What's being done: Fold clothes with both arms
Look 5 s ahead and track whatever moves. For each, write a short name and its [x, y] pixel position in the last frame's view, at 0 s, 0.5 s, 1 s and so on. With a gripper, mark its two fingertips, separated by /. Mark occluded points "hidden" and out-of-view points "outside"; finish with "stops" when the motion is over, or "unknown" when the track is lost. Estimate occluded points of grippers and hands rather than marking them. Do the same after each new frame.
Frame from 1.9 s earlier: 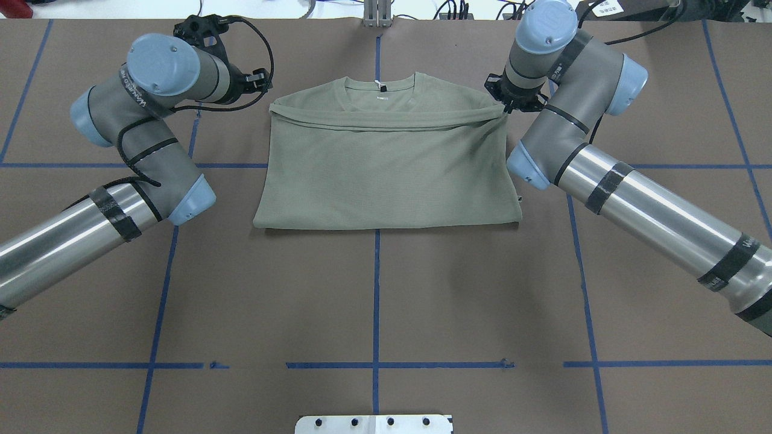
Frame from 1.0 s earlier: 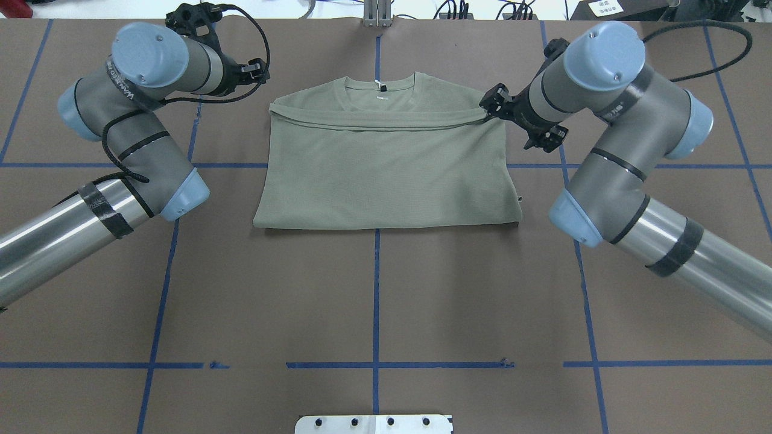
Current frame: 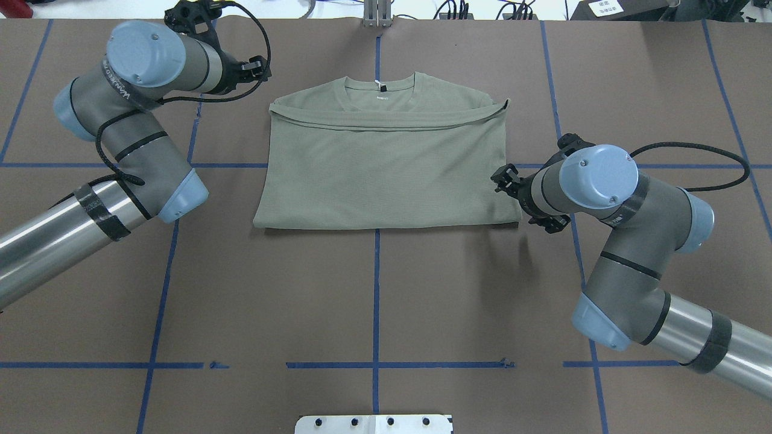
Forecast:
olive green T-shirt: [387, 157] [387, 157] [388, 157] [396, 166] [430, 215] [455, 256] [455, 256] [455, 256] [455, 256] [439, 247] [406, 227]
robot's left gripper: [235, 84]/[265, 76] [234, 83]/[264, 76] [229, 85]/[259, 78] [227, 86]/[257, 79] [230, 99]/[260, 92] [256, 157]/[287, 146] [284, 231]/[316, 218] [294, 251]/[324, 239] [300, 248]/[320, 241] [296, 220]/[296, 220] [274, 150]/[274, 150]
robot's right gripper: [498, 189]/[529, 218] [501, 200]/[528, 224] [509, 209]/[512, 213] [522, 222]/[523, 223] [532, 327]/[533, 328] [531, 410]/[545, 420] [510, 316]/[557, 353] [519, 246]/[564, 278] [517, 241]/[562, 273] [514, 239]/[559, 271] [512, 236]/[556, 269]

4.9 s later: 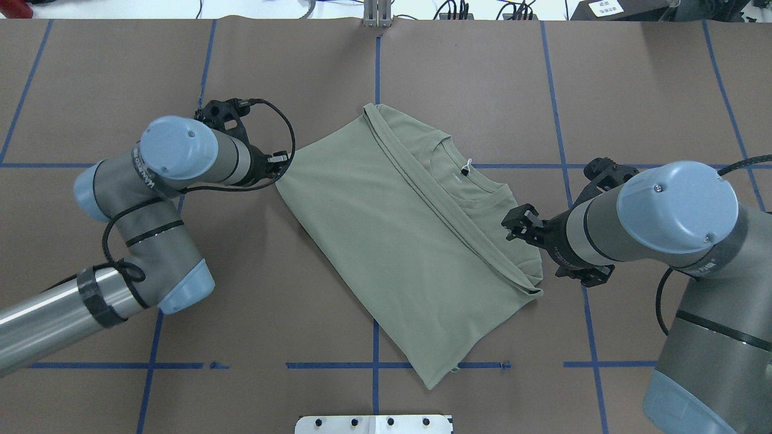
olive green T-shirt: [410, 233] [395, 212] [379, 192] [372, 182] stops
robot's left gripper: [276, 176]/[276, 176] [289, 85]/[289, 85] [299, 61]/[306, 59] [278, 83]/[307, 75] [252, 101]/[281, 93] [242, 108]/[272, 100] [231, 116]/[261, 107] stops
robot's right gripper: [511, 237]/[556, 269] [510, 235]/[555, 268] [506, 230]/[550, 261] [467, 229]/[513, 255] [435, 252]/[482, 249] [423, 263]/[453, 247] [413, 279]/[435, 263] [411, 284]/[430, 269] [416, 283]/[421, 280] stops

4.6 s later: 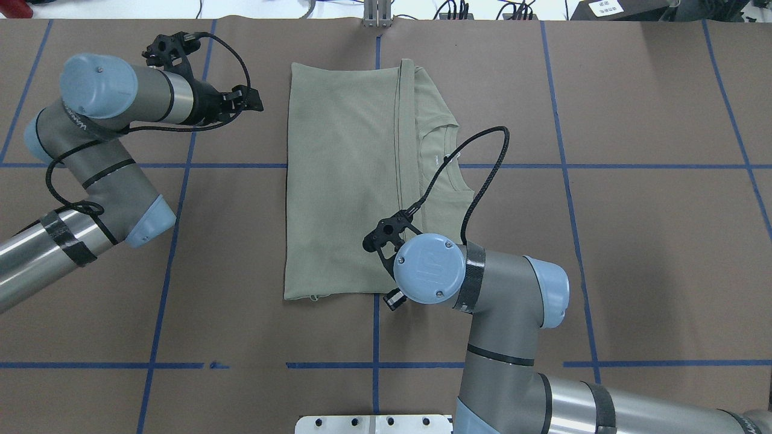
olive green T-shirt: [372, 182] [373, 182] [375, 182] [378, 184] [382, 189] [386, 194] stops
robot's left gripper: [231, 116]/[261, 106] [232, 116]/[262, 106] [233, 116]/[262, 105] [236, 115]/[266, 103] [239, 113]/[269, 101] [241, 112]/[271, 99] [242, 111]/[273, 99] [243, 112]/[273, 99] [244, 112]/[274, 99] stops
robot's right gripper: [409, 289]/[426, 275] [415, 286]/[423, 279] [433, 276]/[433, 275] [466, 295]/[467, 294] [464, 304]/[473, 299] [453, 266]/[486, 253] [429, 197]/[464, 184] [421, 180]/[457, 164] [444, 165]/[478, 148] [475, 145]/[510, 127] [460, 167]/[501, 162]

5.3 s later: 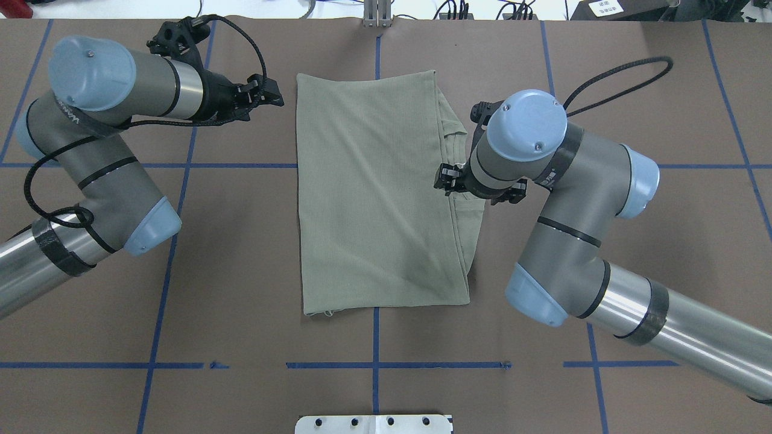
olive green T-shirt: [386, 194] [386, 194] [386, 194] [386, 194] [386, 194] [386, 194] [386, 194] [386, 194] [389, 203] [394, 215] [394, 217]
robot's left gripper: [249, 115]/[281, 101] [248, 120]/[280, 107] [248, 122]/[279, 109] [247, 122]/[279, 109] [246, 122]/[277, 109] [246, 122]/[277, 109] [245, 121]/[277, 108] [245, 123]/[276, 109] [279, 183]/[311, 165] [300, 266]/[332, 247] [302, 323]/[334, 304]
robot's right gripper: [448, 193]/[489, 201] [433, 230]/[466, 252] [436, 242]/[464, 270] [439, 257]/[466, 284] [443, 265]/[469, 290] [446, 265]/[470, 288] [456, 274]/[458, 277] [453, 273]/[455, 275] [454, 281]/[457, 284] [460, 300]/[463, 303] [463, 302]/[466, 305]

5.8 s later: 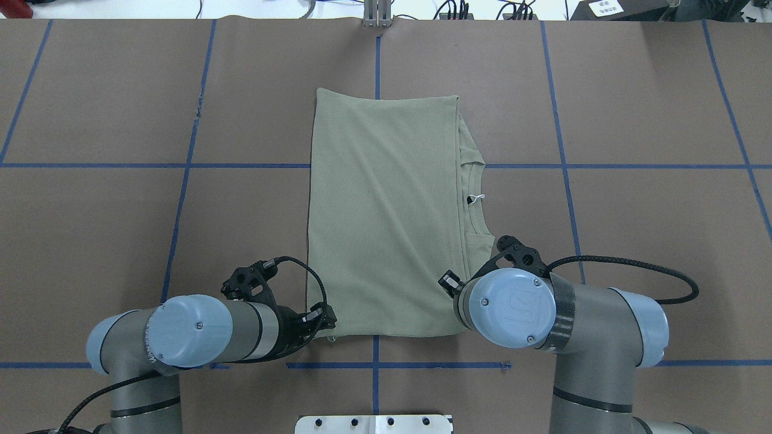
olive green T-shirt: [396, 219] [396, 219] [393, 226] [387, 251] [385, 260] [387, 235] [387, 214] [387, 211] [385, 204] stops
robot's left gripper: [303, 338]/[332, 322] [317, 331]/[322, 328] [311, 329]/[312, 328] [283, 346]/[284, 345] [288, 360]/[289, 359] [295, 254]/[296, 253] [294, 170]/[295, 170] [306, 149]/[307, 149] [307, 110]/[316, 106] [280, 80]/[309, 71] [216, 83]/[245, 81]
robot's right gripper: [463, 303]/[466, 305] [463, 303]/[466, 306] [457, 307]/[459, 310] [447, 338]/[450, 340] [460, 353]/[463, 355] [463, 282]/[466, 285] [457, 205]/[460, 207] [449, 179]/[451, 181] [438, 138]/[453, 146] [454, 93]/[493, 110] [539, 108]/[580, 121]

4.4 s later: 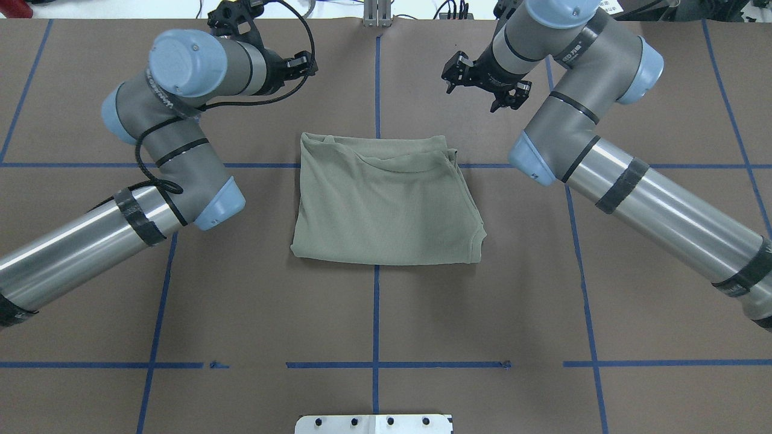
robot's left gripper: [283, 81]/[311, 72] [226, 81]/[256, 78] [124, 92]/[154, 101] outside/[14, 107] outside outside outside outside outside outside outside
robot's right gripper: [451, 93]/[490, 109] [526, 108]/[566, 121] [667, 129]/[709, 134] outside outside outside outside outside outside outside outside

